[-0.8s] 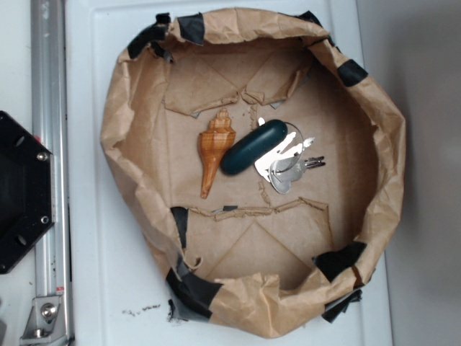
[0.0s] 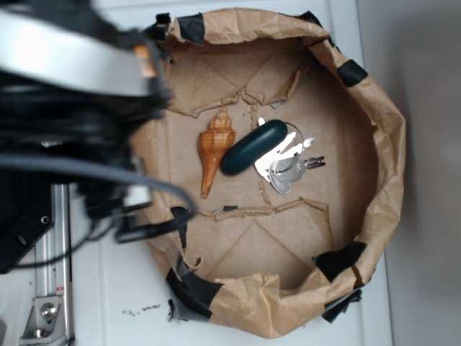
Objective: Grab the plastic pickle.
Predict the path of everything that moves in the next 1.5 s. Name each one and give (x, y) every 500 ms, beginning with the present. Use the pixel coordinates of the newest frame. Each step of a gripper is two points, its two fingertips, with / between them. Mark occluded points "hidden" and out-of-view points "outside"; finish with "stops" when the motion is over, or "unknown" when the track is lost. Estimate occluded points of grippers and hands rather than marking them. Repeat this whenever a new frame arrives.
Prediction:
orange spiral seashell: (215, 149) (215, 149) (215, 149) (206, 141)
black robot gripper: (102, 124)/(107, 185) (222, 120)/(226, 178) (250, 129)/(255, 175) (244, 128)/(250, 161)

